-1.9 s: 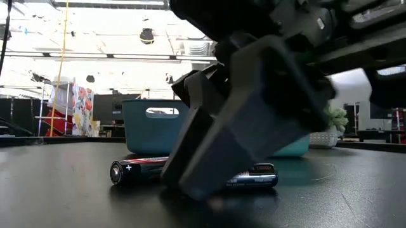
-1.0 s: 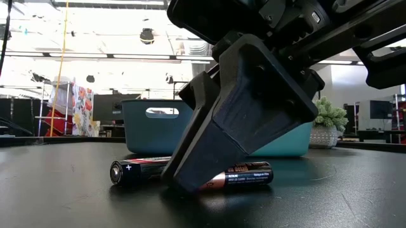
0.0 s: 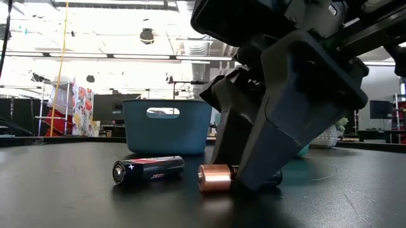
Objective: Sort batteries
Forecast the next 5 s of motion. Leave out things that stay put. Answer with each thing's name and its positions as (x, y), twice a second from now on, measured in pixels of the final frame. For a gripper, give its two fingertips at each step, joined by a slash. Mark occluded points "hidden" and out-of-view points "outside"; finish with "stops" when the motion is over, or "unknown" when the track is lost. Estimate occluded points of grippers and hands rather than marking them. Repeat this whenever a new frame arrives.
copper and black battery: (240, 177) (252, 171) (262, 167) hidden hidden hidden hidden hidden hidden hidden hidden
left gripper: outside outside outside outside (14, 103)/(6, 106) (15, 104)/(7, 107) (19, 103)/(11, 108) (63, 84)/(57, 87) (115, 49)/(113, 65) (169, 72)/(158, 84) (200, 131)/(179, 133)
right gripper: (247, 187)/(219, 175) (258, 179)/(239, 170) (261, 170)/(249, 164) (228, 154)/(220, 149) (196, 138)/(191, 135) (184, 130)/(172, 128) (188, 110)/(173, 109) (242, 79)/(234, 76) (334, 78)/(330, 73) (394, 93)/(389, 90) (397, 95)/(392, 92)

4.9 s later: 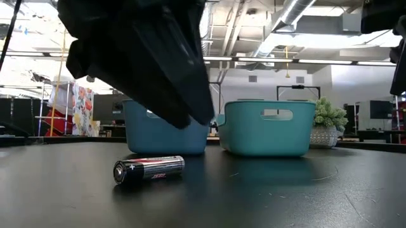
silver, black and red battery: (149, 170) (107, 172) (90, 173) (89, 173) (105, 165) (197, 111) (251, 79) hidden hidden hidden hidden
left gripper: (208, 122)/(185, 126) (166, 166)/(156, 161) (149, 182)/(144, 176) (148, 181)/(144, 176) (154, 176)/(150, 172) (226, 116)/(221, 116) (260, 100)/(256, 101) (250, 130)/(243, 129) (251, 129)/(241, 128) (250, 87)/(244, 89) (235, 51)/(229, 56)
right gripper: (396, 95)/(391, 92) (401, 93)/(396, 90) (403, 91)/(399, 88) (404, 90)/(399, 87) (404, 89)/(400, 86) (398, 88)/(393, 85) (379, 91)/(375, 87) (350, 99)/(344, 92) (339, 100)/(330, 95) (396, 110)/(386, 108) (405, 113)/(401, 110)

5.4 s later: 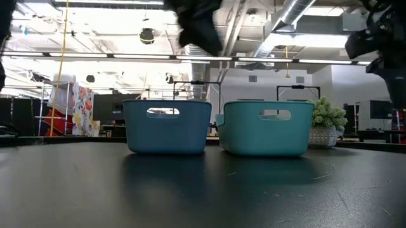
left gripper: (220, 51)/(216, 56) (136, 63)/(140, 72) (108, 66)/(114, 74) (105, 61)/(107, 65) (104, 58)/(103, 60) stops
right gripper: (402, 109)/(395, 107) (367, 101)/(363, 100) (335, 99)/(332, 97) (332, 98)/(329, 97) (327, 93)/(324, 91) (320, 79)/(319, 77) (321, 58)/(323, 58) (322, 56)/(319, 61) (322, 60)/(314, 70) (311, 95)/(313, 96) (312, 99)/(313, 100)

